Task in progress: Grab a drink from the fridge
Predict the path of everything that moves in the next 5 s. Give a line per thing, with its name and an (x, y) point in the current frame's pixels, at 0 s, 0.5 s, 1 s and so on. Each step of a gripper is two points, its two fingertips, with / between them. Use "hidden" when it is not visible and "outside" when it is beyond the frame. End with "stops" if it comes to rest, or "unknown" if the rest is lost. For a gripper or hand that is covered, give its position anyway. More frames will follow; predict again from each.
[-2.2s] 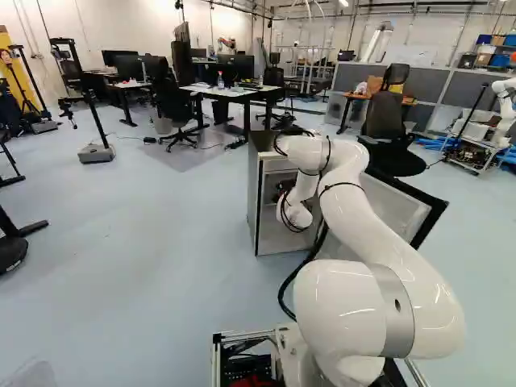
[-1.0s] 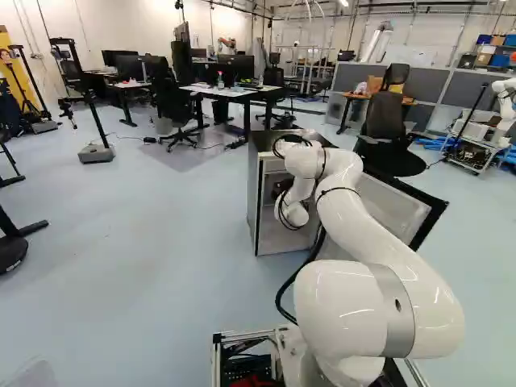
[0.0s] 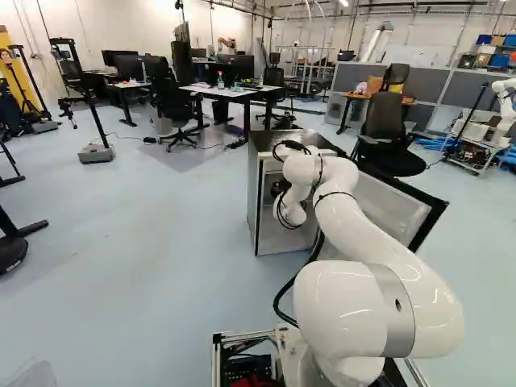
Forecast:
robot's right gripper: (273, 187)/(288, 185) (272, 186)/(287, 184) (272, 186)/(286, 183) (275, 184)/(282, 183) (275, 185)/(283, 184) (276, 188)/(284, 187) (278, 189)/(285, 188) (280, 187)/(288, 186) (282, 186)/(290, 185) (285, 185)/(293, 184) (287, 184)/(297, 183)

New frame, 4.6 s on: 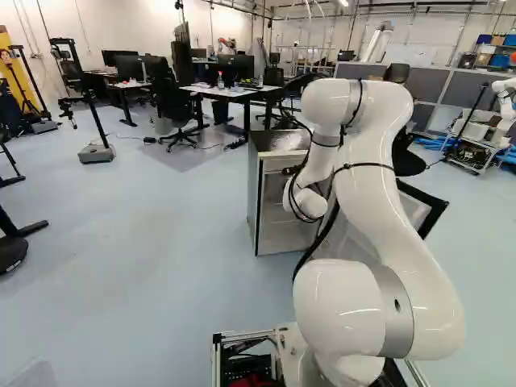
robot's right gripper: (285, 185)/(294, 184) (288, 183)/(297, 183) (291, 182)/(301, 181) (294, 185)/(304, 184) (295, 182)/(306, 181) (296, 175)/(307, 174) (296, 173)/(307, 173) (297, 170)/(308, 169) (297, 163)/(308, 162) (296, 156)/(307, 155) (295, 149)/(306, 148)

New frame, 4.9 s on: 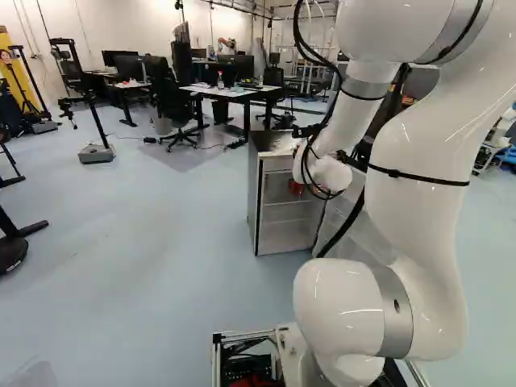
robot's right gripper: (295, 151)/(306, 149) (296, 144)/(307, 143) (298, 137)/(308, 136) (299, 136)/(309, 135) (298, 136)/(308, 136) (301, 137)/(311, 137) (301, 136)/(310, 136) (294, 136)/(319, 136) (295, 139)/(322, 139) (302, 141)/(330, 142) (311, 149)/(341, 151)

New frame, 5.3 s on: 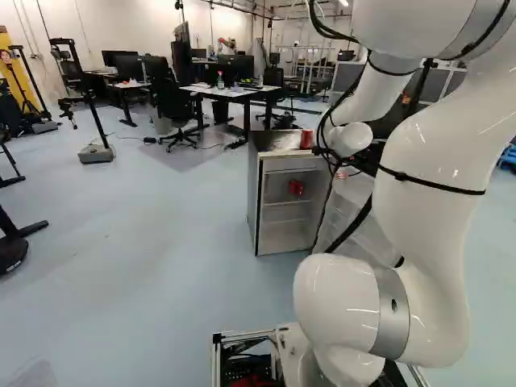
robot's right gripper: (317, 153)/(348, 156) (327, 158)/(359, 162) (337, 159)/(370, 165) (348, 157)/(382, 163) (358, 156)/(393, 163) (369, 155)/(404, 163) (378, 156)/(414, 164) (386, 160)/(421, 169) (388, 163)/(422, 173) (386, 166)/(419, 178) (385, 169)/(416, 182)

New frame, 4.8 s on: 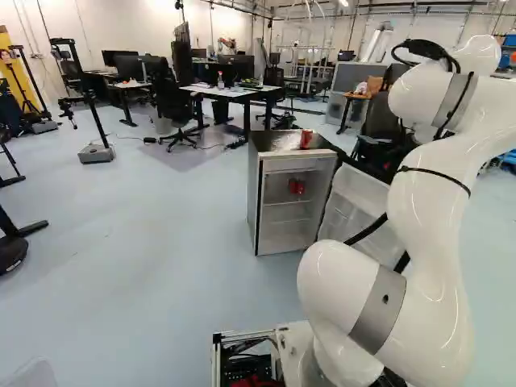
black fridge door with white lining: (370, 221) (370, 221) (370, 221) (370, 221) (369, 221) (368, 222) (365, 224) (359, 226) (352, 228) (341, 229) (332, 230)
robot's right gripper: (385, 168)/(417, 180) (381, 172)/(413, 186) (379, 177)/(410, 191) (378, 180)/(408, 195) (378, 183)/(409, 198) (378, 185)/(409, 201) (377, 187)/(408, 204) (374, 190)/(406, 206) (368, 192)/(401, 209) (362, 195)/(395, 212) (355, 198)/(389, 216)

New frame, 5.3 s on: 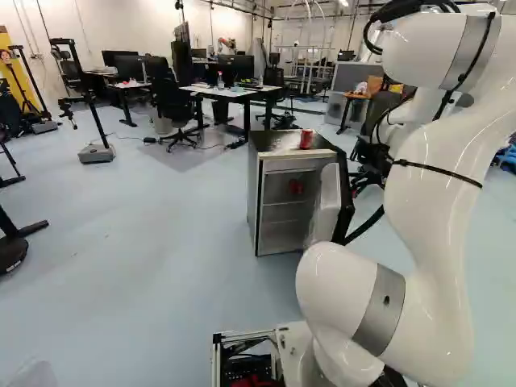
black fridge door with white lining: (328, 230) (321, 230) (315, 229) (310, 227) (306, 225) (304, 223) (302, 221) (302, 219) (301, 216) (299, 213) (298, 210)
robot's right gripper: (351, 200)/(385, 217) (344, 202)/(378, 219) (335, 202)/(370, 218) (328, 200)/(362, 214) (322, 196)/(355, 208) (315, 191)/(348, 201) (305, 193)/(338, 201) (295, 190)/(327, 196) (287, 183)/(318, 188) (279, 179)/(309, 183) (273, 176)/(302, 178)

